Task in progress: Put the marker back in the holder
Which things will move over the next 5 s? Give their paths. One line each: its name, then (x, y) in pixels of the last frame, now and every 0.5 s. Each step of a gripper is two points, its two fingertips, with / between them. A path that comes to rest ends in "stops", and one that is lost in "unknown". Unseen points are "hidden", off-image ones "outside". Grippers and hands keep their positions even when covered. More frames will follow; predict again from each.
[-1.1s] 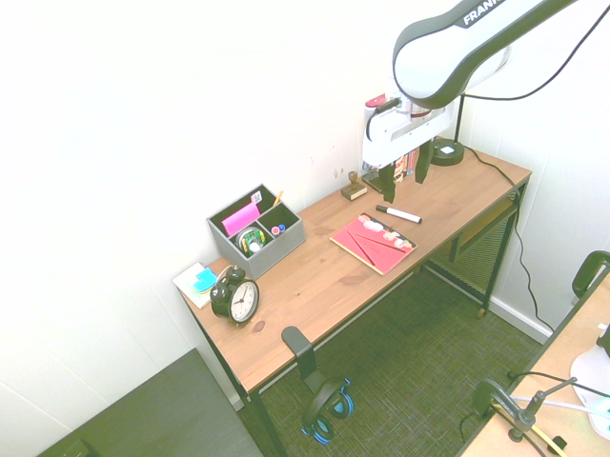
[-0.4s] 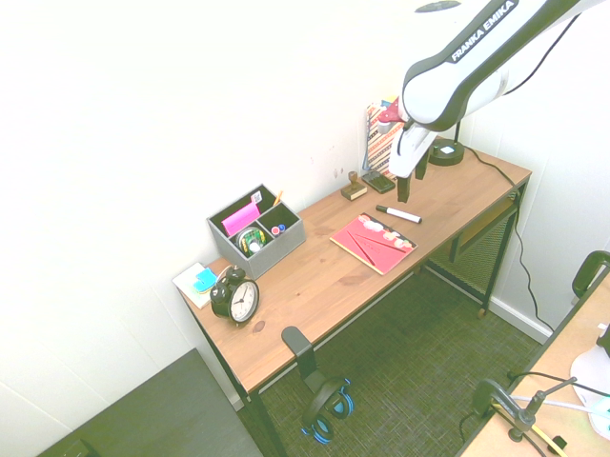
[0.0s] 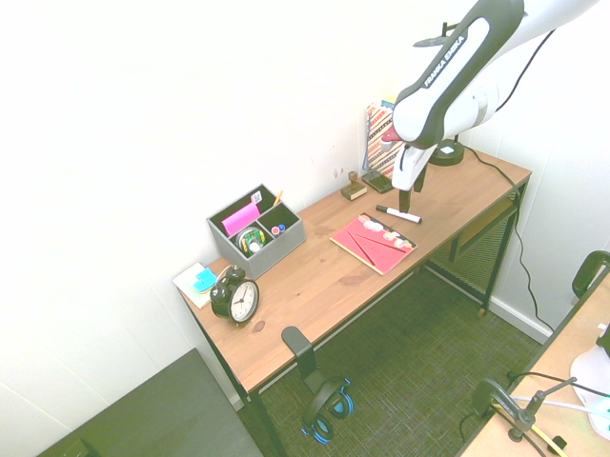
white marker with black cap: (398, 214) (398, 214) (398, 214) (398, 214) (394, 214) (375, 196) (337, 202) (300, 209) (278, 219) (277, 230) (276, 233)
robot gripper: (404, 212)/(417, 191) (408, 224)/(423, 203) (402, 226)/(416, 210) (400, 224)/(408, 214) (399, 221)/(404, 215) (379, 202)/(386, 197) (338, 205)/(346, 203) (297, 208)/(305, 209) (274, 214)/(283, 217) (274, 217)/(286, 222) (282, 210)/(309, 215)

